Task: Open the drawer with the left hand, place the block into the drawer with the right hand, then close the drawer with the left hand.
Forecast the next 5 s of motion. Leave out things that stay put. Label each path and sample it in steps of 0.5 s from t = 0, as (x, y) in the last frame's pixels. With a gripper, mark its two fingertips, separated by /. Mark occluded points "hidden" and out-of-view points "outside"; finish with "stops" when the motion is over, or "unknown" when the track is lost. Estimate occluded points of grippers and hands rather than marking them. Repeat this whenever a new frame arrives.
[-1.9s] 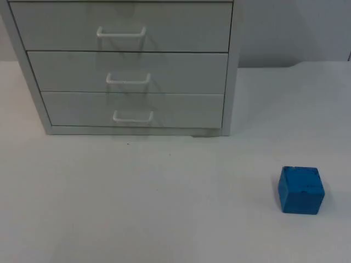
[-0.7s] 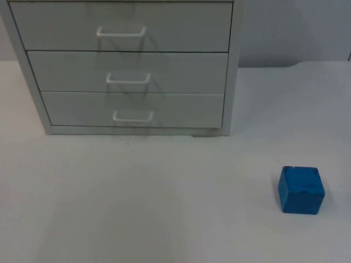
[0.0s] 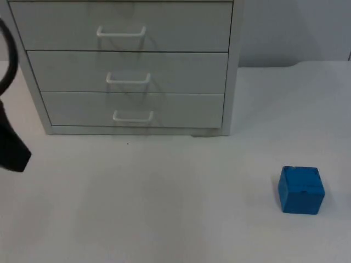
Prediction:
robot's left gripper: outside/(13, 164) (67, 129)/(81, 173) (111, 147)/(109, 172) (122, 113)/(121, 142) (128, 122)/(127, 146) (128, 132)/(127, 135) (127, 119)/(126, 143) (116, 111)/(119, 135) (117, 124)/(119, 142) (124, 168)/(124, 168) (119, 146)/(119, 146)

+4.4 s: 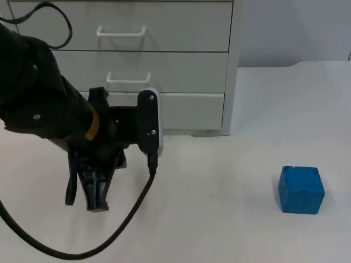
grey drawer with white handle: (133, 111) (133, 111) (133, 111) (133, 111) (133, 111) (133, 111) (133, 111) (131, 121) (128, 139) (126, 149) (126, 152)
robot's left gripper: (121, 168)/(121, 168) (117, 161)/(117, 161) (106, 97)/(106, 97) (120, 115)/(120, 116) (138, 148)/(138, 148) (116, 121)/(119, 147) (127, 122)/(129, 145) (126, 138)/(126, 141) (120, 189)/(119, 192) (118, 216)/(117, 220) (132, 212)/(128, 249)

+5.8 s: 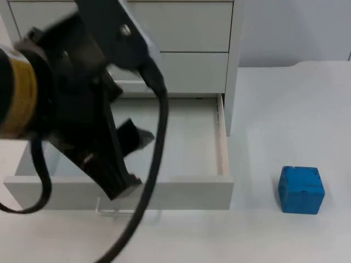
blue block: (301, 190) (301, 190) (301, 190) (301, 190) (301, 190) (301, 190) (301, 190) (302, 190) (305, 190) (308, 190) (329, 148)
robot's left gripper: (117, 98)/(142, 135) outside/(12, 61) outside outside stops
robot's right gripper: outside outside outside outside outside outside outside (305, 156)/outside (293, 192)/outside (304, 198)/(336, 197) (336, 147)/outside

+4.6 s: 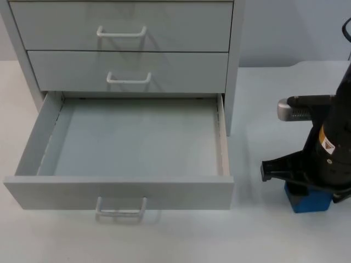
blue block: (309, 190) (335, 137) (329, 114) (258, 110) (182, 123) (157, 145) (156, 153) stops
robot's right gripper: (304, 198)/(337, 197) (346, 135)/outside (345, 123)/outside (267, 117)/(299, 107) (169, 123)/(197, 114) (154, 162)/(180, 154) (152, 148)/(192, 137) (180, 98)/(227, 86) (233, 154)/(280, 137) (298, 129)/(344, 120) outside

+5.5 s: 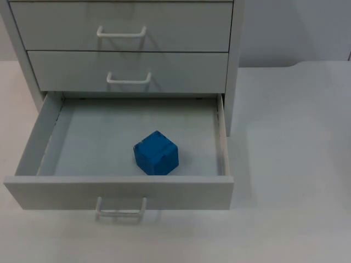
grey drawer with white handle: (126, 152) (126, 152) (126, 152) (126, 152) (126, 152) (126, 152) (126, 152) (126, 152) (127, 144) (129, 131) (132, 115)
blue block: (156, 153) (156, 153) (156, 153) (156, 153) (156, 153) (156, 153) (156, 153) (156, 153) (157, 141) (158, 120) hidden
robot's left gripper: outside outside outside (42, 85)/(42, 85) (104, 154)/(104, 154) (111, 215)/(111, 215) (109, 222)/(109, 222) (108, 206)/(108, 206) (120, 192)/(120, 192) (121, 157)/(121, 157) (113, 116)/(113, 116)

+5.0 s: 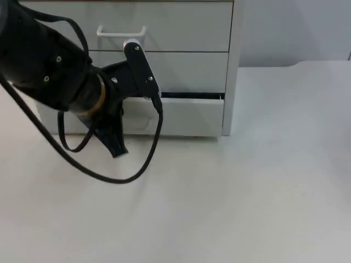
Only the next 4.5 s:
robot's left gripper: (113, 116)/(113, 116) (107, 116)/(107, 116) (100, 134)/(100, 134) (82, 99)/(82, 99) outside outside outside stops

